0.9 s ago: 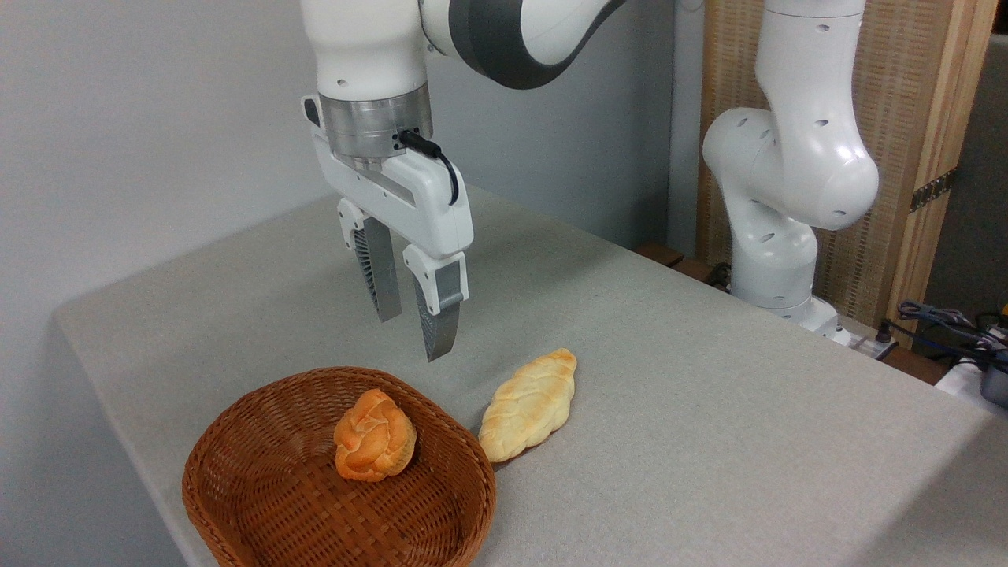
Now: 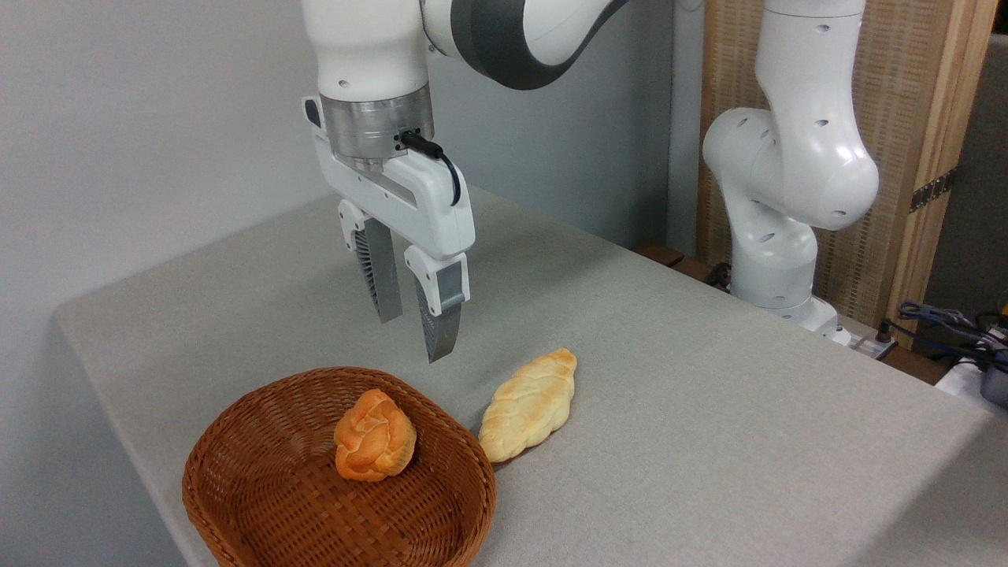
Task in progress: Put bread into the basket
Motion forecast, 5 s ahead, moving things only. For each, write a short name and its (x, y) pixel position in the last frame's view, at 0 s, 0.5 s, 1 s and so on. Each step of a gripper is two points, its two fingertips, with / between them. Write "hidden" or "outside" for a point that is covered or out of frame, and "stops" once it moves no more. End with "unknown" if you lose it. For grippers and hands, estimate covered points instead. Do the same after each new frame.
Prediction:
long pale bread loaf: (529, 406) (529, 406) (529, 406) (529, 406) (523, 406) (518, 407) (517, 408) (516, 408) (513, 406) (507, 332) (391, 332)
robot gripper: (389, 321)/(438, 361) (392, 321)/(439, 361) (450, 344)/(502, 382) (489, 377)/(544, 413) (497, 399)/(552, 434) (494, 405)/(545, 438) (497, 407)/(541, 437) (499, 408)/(534, 432) (496, 406)/(528, 428) (490, 334)/(521, 356) (373, 332)/(405, 358)

